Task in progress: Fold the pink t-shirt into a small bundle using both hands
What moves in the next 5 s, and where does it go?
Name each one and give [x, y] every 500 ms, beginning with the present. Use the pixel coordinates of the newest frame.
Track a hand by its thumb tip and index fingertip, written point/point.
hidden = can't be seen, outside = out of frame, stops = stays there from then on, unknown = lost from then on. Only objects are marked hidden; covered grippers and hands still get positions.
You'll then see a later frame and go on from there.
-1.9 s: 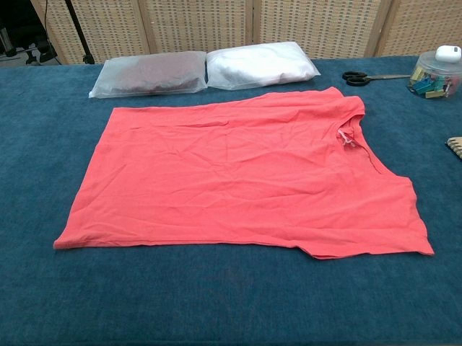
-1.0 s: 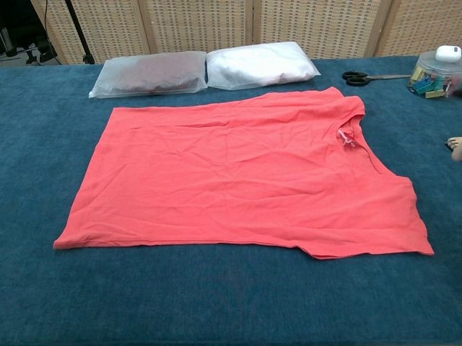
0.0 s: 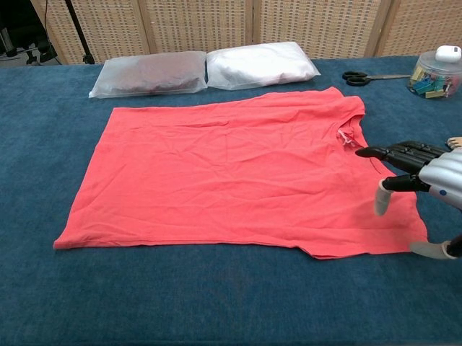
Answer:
left robot hand: outside outside outside outside outside [0, 235]/[37, 179] [27, 250]/[61, 197] [50, 258]/[79, 212] [58, 255]/[82, 216] [66, 250]/[85, 220] [71, 239]/[77, 229]
right robot hand: [411, 247]/[379, 214] [415, 254]/[383, 225] [411, 244]/[389, 229] [405, 237]/[393, 231] [401, 230]/[391, 225] [401, 227]/[391, 222] [401, 226]/[391, 221] [403, 224]/[392, 220] stops

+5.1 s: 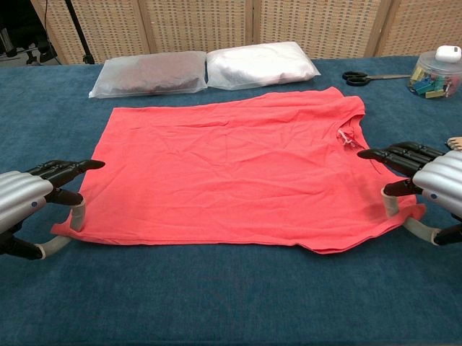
pink t-shirt: [242, 176] [242, 176] [240, 184] [235, 217] [232, 241] [232, 217] [227, 190] [230, 180] [232, 169] [233, 162] [235, 164]
left robot hand: [71, 236]/[75, 231] [68, 235]/[70, 230] [54, 241]/[57, 235] [16, 273]/[21, 261] [1, 293]/[3, 280] [14, 218]/[19, 209] [44, 161]/[48, 152] [67, 143]/[69, 134] [77, 135]/[79, 126] [82, 137]/[83, 128] [84, 139]/[92, 111]
right robot hand: [403, 221]/[393, 216] [403, 223]/[392, 218] [408, 238]/[392, 234] [434, 294]/[412, 292] [455, 327]/[433, 327] [418, 228]/[399, 227] [373, 139]/[360, 134] [341, 113]/[333, 107] [327, 95]/[320, 89] [331, 91]/[324, 84] [331, 98]/[325, 91]

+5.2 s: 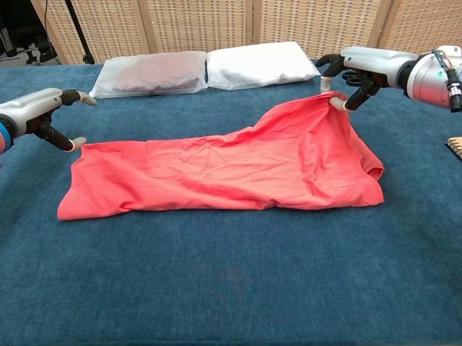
pink t-shirt: [235, 165] [233, 167] [230, 170] [230, 170] [230, 170] [230, 170] [230, 170] [230, 170] [229, 170] [229, 170] [190, 166]
left robot hand: [85, 140]/[95, 104] [79, 126]/[88, 88] [63, 118]/[76, 76] [48, 126]/[67, 81] [58, 137]/[77, 95] [80, 147]/[95, 119] [92, 155]/[104, 137] [96, 159]/[104, 144] [97, 162]/[101, 148] [98, 160]/[100, 148] [55, 147]/[58, 135]
right robot hand: [331, 101]/[325, 94] [337, 110]/[325, 82] [356, 114]/[333, 49] [413, 111]/[382, 23] outside outside outside outside outside outside outside

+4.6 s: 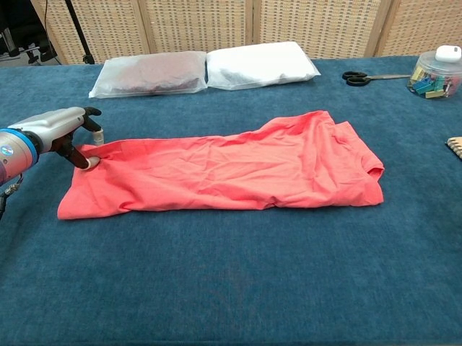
pink t-shirt: [229, 170] [180, 165] [118, 161] [82, 159] [101, 158] [120, 157] [135, 157] [143, 158] [145, 159] stops
left robot hand: [98, 159]/[100, 147] [44, 144]/[48, 132] outside outside [23, 106]/[29, 95] [78, 98]/[86, 85] [125, 97]/[132, 85] [155, 109]/[160, 98] [174, 120]/[180, 109] [177, 121]/[188, 81] [135, 119]/[149, 82]

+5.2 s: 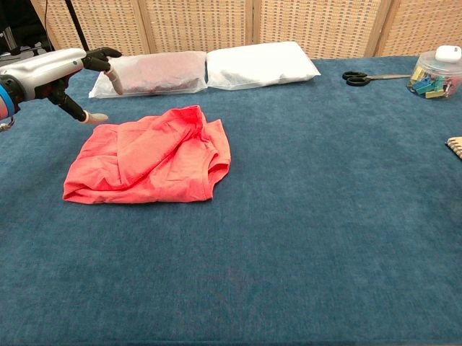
left robot hand: [107, 118]/[121, 94] [113, 136]/[127, 117] [116, 143]/[130, 125] [121, 143]/[134, 131] [122, 137]/[129, 133] [126, 125]/[133, 121] [150, 122]/[159, 121] [179, 139]/[189, 140] [194, 177]/[234, 145] [192, 146]/[226, 73] [164, 161]/[192, 89]

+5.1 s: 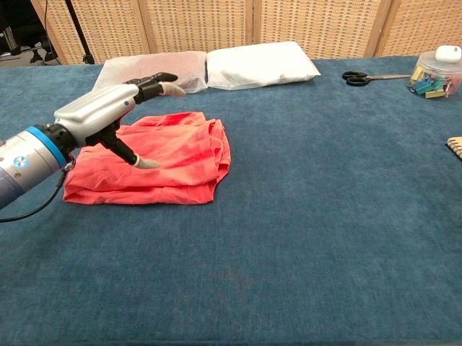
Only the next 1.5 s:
left robot hand: [158, 165]/[184, 95] [148, 179]/[170, 112] [121, 149]/[138, 70] [83, 119]/[97, 29]

